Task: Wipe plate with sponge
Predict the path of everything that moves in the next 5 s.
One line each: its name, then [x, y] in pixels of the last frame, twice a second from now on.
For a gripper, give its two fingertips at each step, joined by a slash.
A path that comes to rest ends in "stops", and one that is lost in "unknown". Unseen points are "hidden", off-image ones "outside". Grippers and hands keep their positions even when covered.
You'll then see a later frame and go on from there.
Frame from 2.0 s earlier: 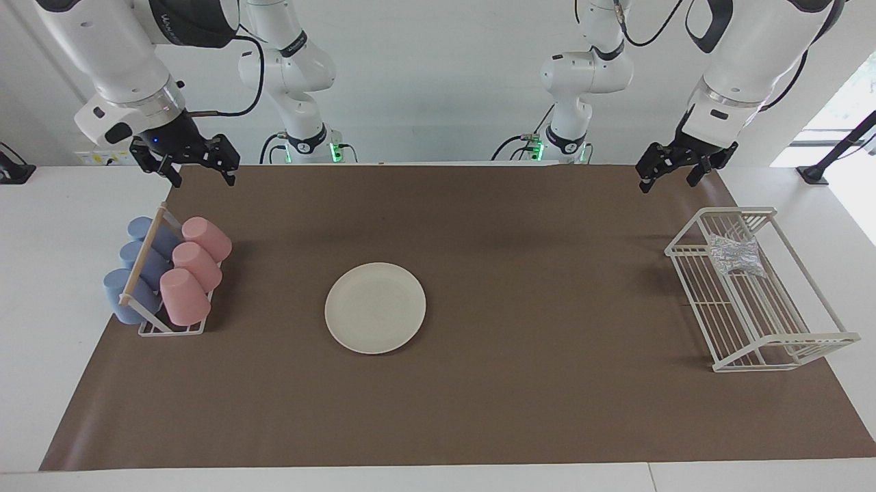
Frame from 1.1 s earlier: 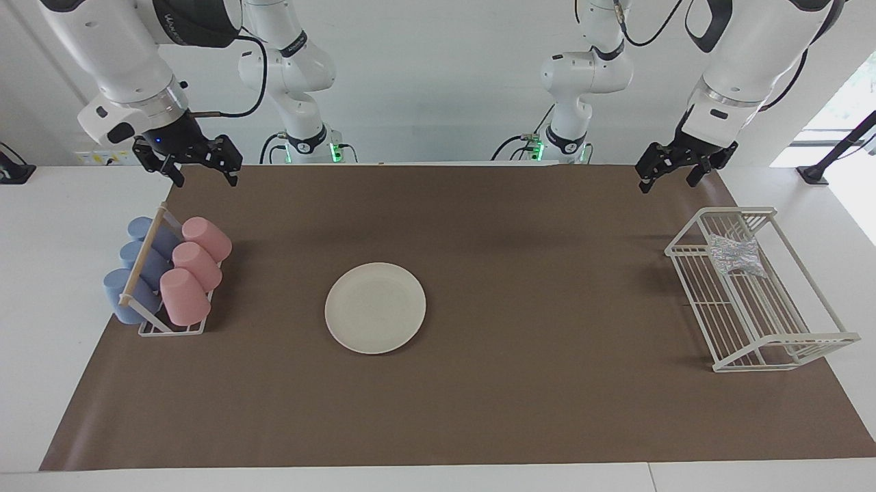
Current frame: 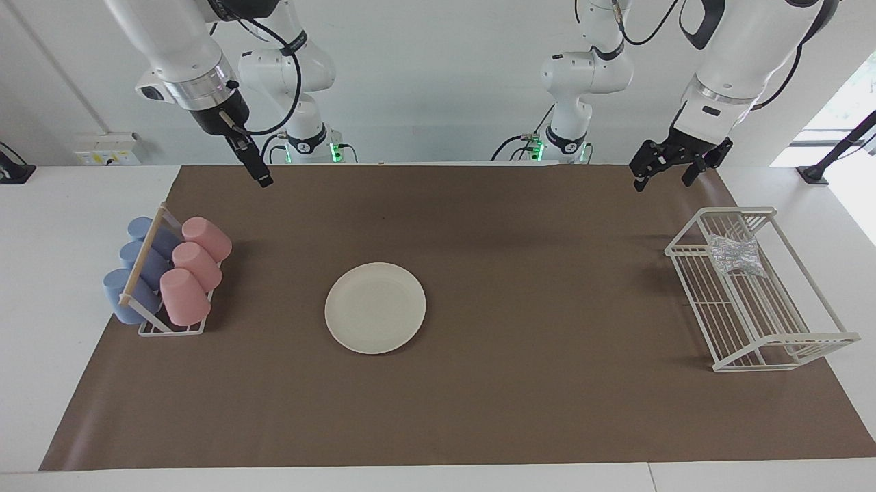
silver mesh sponge: [735, 256] [735, 256] [735, 256] [735, 256] [736, 256] [739, 257] [741, 257] [742, 258] [643, 230] [562, 210] [516, 195]
robot's left gripper: [640, 187]/[685, 182] [650, 188]/[694, 181] [674, 205]/[722, 192] [697, 243]/[745, 225] [699, 266]/[742, 246] [712, 265]/[735, 254] [724, 260]/[726, 259] [731, 251]/[733, 250] [660, 222]/[661, 222] [587, 201]/[588, 201] [525, 182]/[525, 182]
robot's right gripper: [247, 155]/[267, 184] [279, 138]/[294, 171] [288, 133]/[297, 169] [302, 127]/[306, 163] [313, 124]/[315, 160] [318, 123]/[321, 159] [318, 123]/[321, 159] [318, 123]/[321, 158] [317, 123]/[320, 159] [319, 122]/[321, 158] [325, 121]/[325, 157]

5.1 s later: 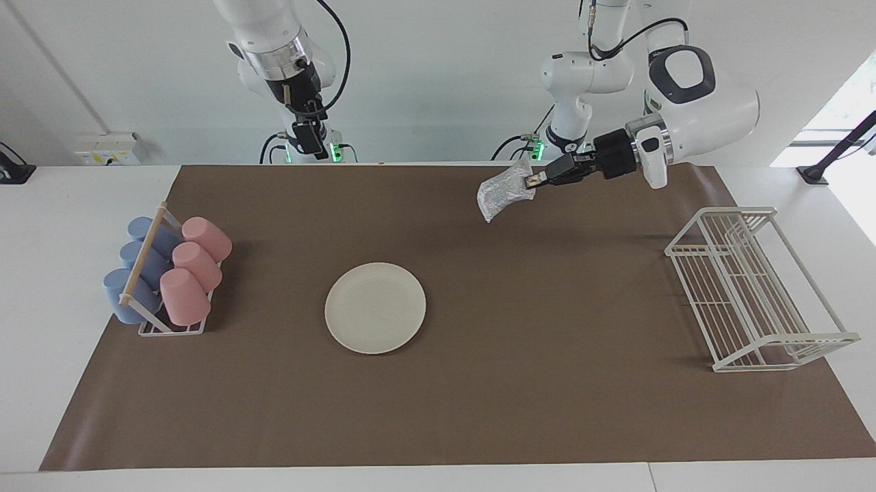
silver mesh sponge: [505, 191] [442, 180] [439, 179] [438, 178] [437, 180] [434, 181] [424, 197] [400, 269] [377, 303] [351, 313] [363, 312]
robot's left gripper: [507, 178]/[507, 179] [468, 173]/[468, 174] [464, 172]/[464, 173] [463, 172]/[462, 173] [461, 173]/[461, 173] [459, 171]/[459, 173] [459, 164]/[463, 182] [486, 185]/[501, 203] [517, 210]/[543, 221] [547, 221]/[576, 229] [550, 222]/[579, 230]
robot's right gripper: [331, 121]/[332, 156] [388, 125]/[387, 157] [417, 150]/[416, 178] [428, 167]/[427, 193] [437, 177]/[436, 188] [434, 183]/[433, 187] [411, 210]/[411, 213] [385, 282]/[385, 286] [381, 302]/[381, 305] [346, 313]/[346, 316] [381, 310]/[382, 312]

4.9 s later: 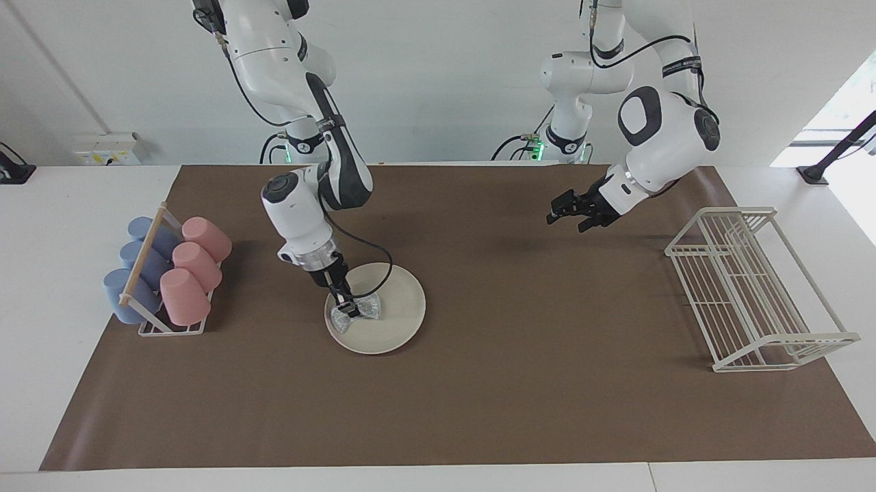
silver mesh sponge: [356, 313] [397, 305] [359, 318] [382, 311] [398, 301] [383, 269] [352, 183] [361, 160] [407, 160] stops
robot's left gripper: [550, 222]/[579, 230] [552, 224]/[581, 232] [559, 226]/[588, 234] [562, 228]/[591, 235] [562, 229]/[592, 236] [563, 229]/[592, 236] [547, 221]/[566, 229] [524, 193]/[531, 206] [476, 154]/[483, 173] [441, 141]/[452, 167] [431, 148]/[437, 161]
robot's right gripper: [371, 311]/[372, 313] [395, 306]/[396, 309] [357, 320]/[358, 322] [377, 313]/[378, 315] [399, 302]/[400, 305] [374, 256]/[375, 259] [346, 181]/[347, 184] [379, 156]/[380, 159] [412, 160]/[413, 163] stops

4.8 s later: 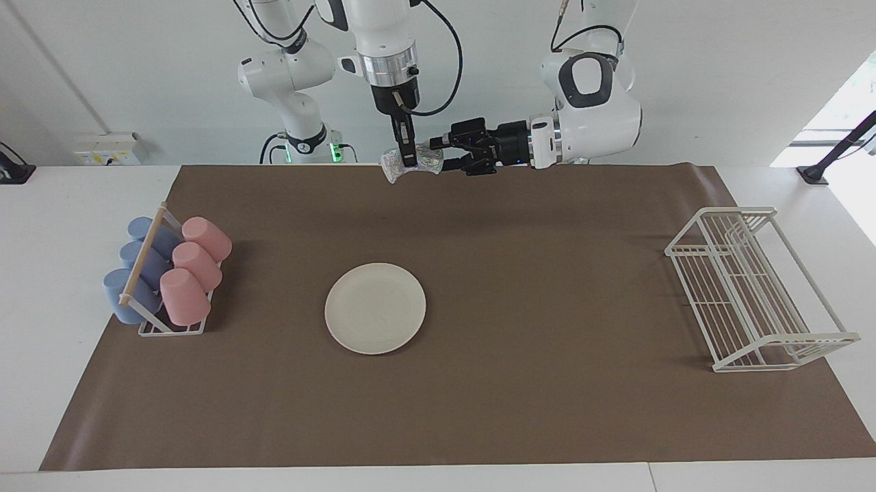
silver mesh sponge: [412, 161] [414, 163] [432, 176] [456, 191] [510, 215] [594, 220] [666, 219] [754, 218] [780, 245] [757, 260] [749, 264]
robot's left gripper: [433, 141]/[444, 165] [432, 153]/[432, 155] [434, 153]/[434, 154] [467, 178]/[468, 179] [526, 206]/[527, 206] [603, 210]/[604, 210] [695, 198]/[697, 198] [784, 185]/[787, 184] [767, 231]/[768, 230] [739, 253]/[740, 252] [733, 257]/[734, 256]
robot's right gripper: [410, 163]/[411, 166] [410, 163]/[411, 166] [406, 156]/[409, 171] [380, 147]/[395, 173] [322, 155]/[353, 174] [271, 167]/[314, 176] [229, 177]/[276, 179] [200, 191]/[253, 191] [192, 182]/[243, 183] [189, 179]/[241, 180] [172, 179]/[221, 182]

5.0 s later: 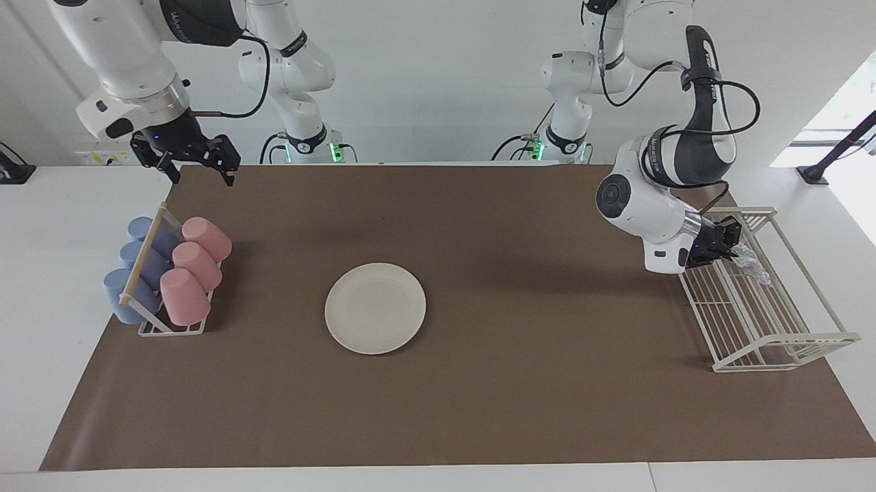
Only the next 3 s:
robot's left gripper: [733, 257]/[734, 256] [715, 269]/[743, 249] [701, 273]/[739, 245] [700, 251]/[743, 225] [672, 194]/[713, 180] [642, 190]/[683, 181] [646, 181]/[688, 174]

